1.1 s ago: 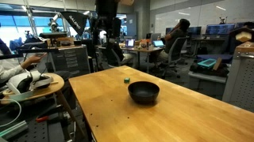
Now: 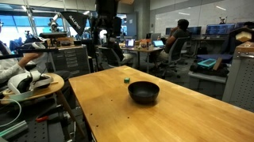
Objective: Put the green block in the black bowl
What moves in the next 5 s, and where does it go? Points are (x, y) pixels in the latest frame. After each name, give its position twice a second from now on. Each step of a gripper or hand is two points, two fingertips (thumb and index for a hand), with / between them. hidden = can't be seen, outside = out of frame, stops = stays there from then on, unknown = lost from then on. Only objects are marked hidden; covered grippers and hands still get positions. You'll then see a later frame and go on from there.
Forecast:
green block: (127, 80) (127, 80) (127, 80) (127, 80) (127, 80) (127, 80) (127, 80) (127, 80) (127, 80) (127, 80) (130, 74)
human hand on the right: (36, 52)/(40, 54) (40, 52)/(44, 54) (43, 52)/(47, 54) (49, 53)/(54, 55) (51, 54)/(56, 56) (53, 55)/(57, 57) (53, 57)/(58, 59) (54, 59)/(58, 61) (54, 59)/(59, 61) (55, 58)/(59, 60) (55, 54)/(59, 56)
gripper: (109, 48)/(96, 45) (112, 50)/(100, 47) (114, 55)/(108, 53) (119, 61)/(114, 58) (123, 68)/(120, 64) (124, 72)/(122, 67) (125, 75)/(124, 71) (127, 79)/(125, 75) (126, 81)/(126, 78) (126, 81)/(125, 78) (129, 75)/(128, 73)

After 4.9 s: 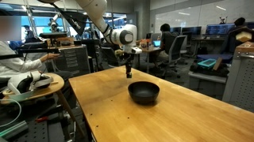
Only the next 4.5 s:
green block: (129, 75) (135, 66) (141, 68) (147, 71) (148, 77) (143, 81) (137, 83) (139, 89) (143, 93) (143, 93)
human hand on the left: outside outside outside outside outside outside (36, 64)/(38, 66) (33, 60)/(36, 63) (32, 60)/(35, 63) (31, 61)/(34, 63)
human hand on the right: (55, 54)/(59, 56) (54, 55)/(58, 57) (53, 59)/(58, 61) (52, 63)/(57, 66) (53, 67)/(57, 69) (53, 67)/(57, 71) (53, 67)/(58, 71) (53, 66)/(58, 69) (52, 62)/(57, 64) (50, 58)/(56, 60)
gripper: (128, 76)/(127, 74) (135, 66)/(134, 64) (143, 65)/(142, 62) (147, 71)/(146, 68) (146, 79)/(146, 75) (141, 83)/(141, 79) (134, 85)/(134, 81) (134, 85)/(134, 79) (139, 82)/(137, 75) (141, 77)/(138, 70)

